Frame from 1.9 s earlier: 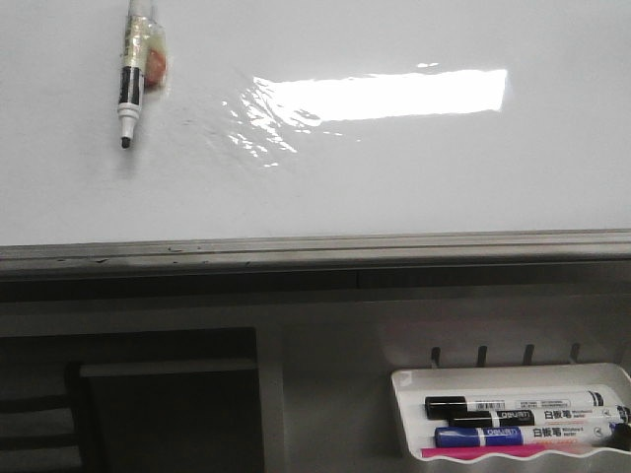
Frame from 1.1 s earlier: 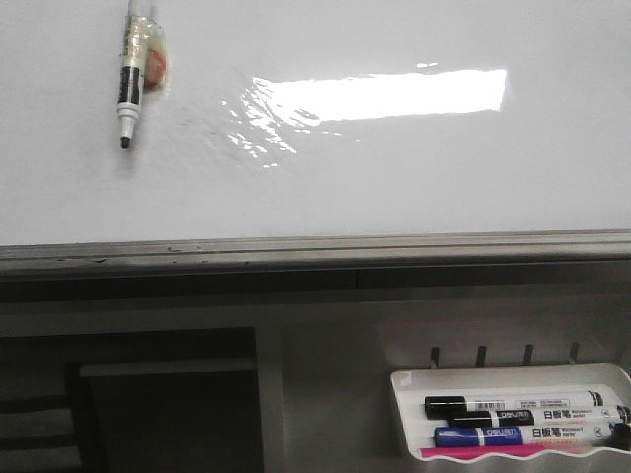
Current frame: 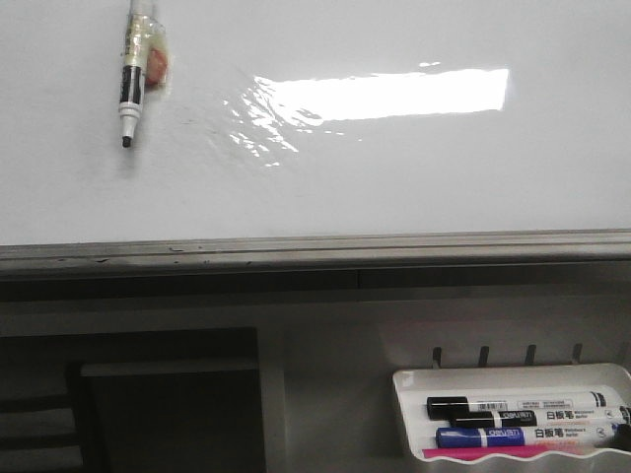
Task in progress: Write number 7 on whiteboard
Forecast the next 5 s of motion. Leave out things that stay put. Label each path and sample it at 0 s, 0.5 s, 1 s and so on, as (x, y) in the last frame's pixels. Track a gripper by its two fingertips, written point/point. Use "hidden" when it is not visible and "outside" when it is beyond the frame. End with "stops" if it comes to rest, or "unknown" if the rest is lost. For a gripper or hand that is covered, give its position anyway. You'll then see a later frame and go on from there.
black marker with taped red magnet: (133, 67) (133, 67) (133, 67) (133, 67) (133, 67) (143, 51) (191, 59) (268, 72) (274, 51) (270, 49) (343, 14)
left gripper: outside outside outside (141, 81)/(65, 97) (153, 79)/(104, 88) (165, 71)/(127, 70) (198, 100)/(166, 85) (252, 140)/(223, 111) (259, 114)/(229, 89) (256, 117)/(226, 91) outside
right gripper: outside outside outside outside outside outside outside (421, 26)/(406, 0) (354, 47)/(333, 8) (338, 32)/(317, 2) outside

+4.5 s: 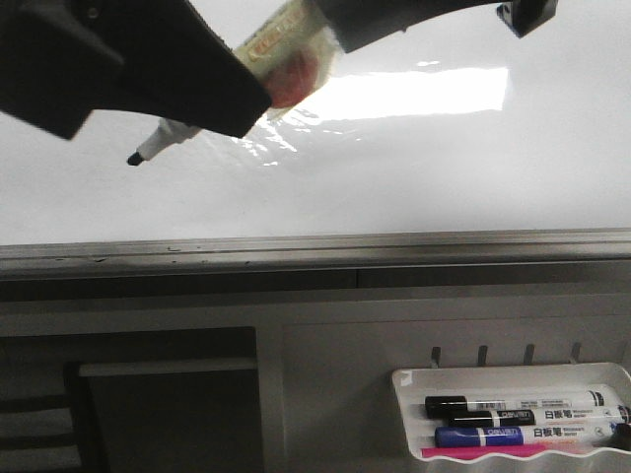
black marker with taped red magnet: (270, 49) (343, 14) hidden hidden hidden (427, 5) (407, 37) (383, 78) (356, 30) (361, 32) (286, 22)
left gripper: (256, 117)/(226, 91) outside outside outside outside outside outside outside (299, 39)/(256, 30) (336, 83)/(304, 67) (280, 71)/(248, 61)
right gripper: (338, 32)/(317, 2) outside outside outside outside (472, 0)/(463, 0) (452, 23)/(456, 31) (427, 51)/(446, 69) (436, 2)/(413, 3) (442, 0)/(419, 0) outside

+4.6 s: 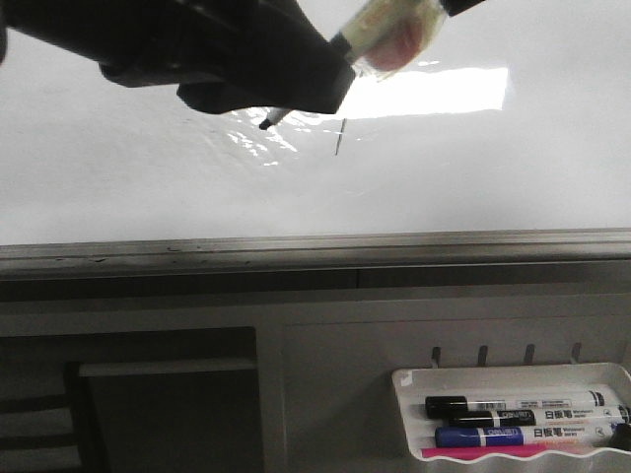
black marker with taped red magnet: (363, 33) (267, 19) (171, 5) (151, 40) (167, 67) stops
left gripper: (344, 93)/(314, 75) (264, 65)/(232, 58) (183, 38)/(151, 40) (167, 73)/(137, 78) (192, 97)/(145, 110) outside outside outside outside outside outside

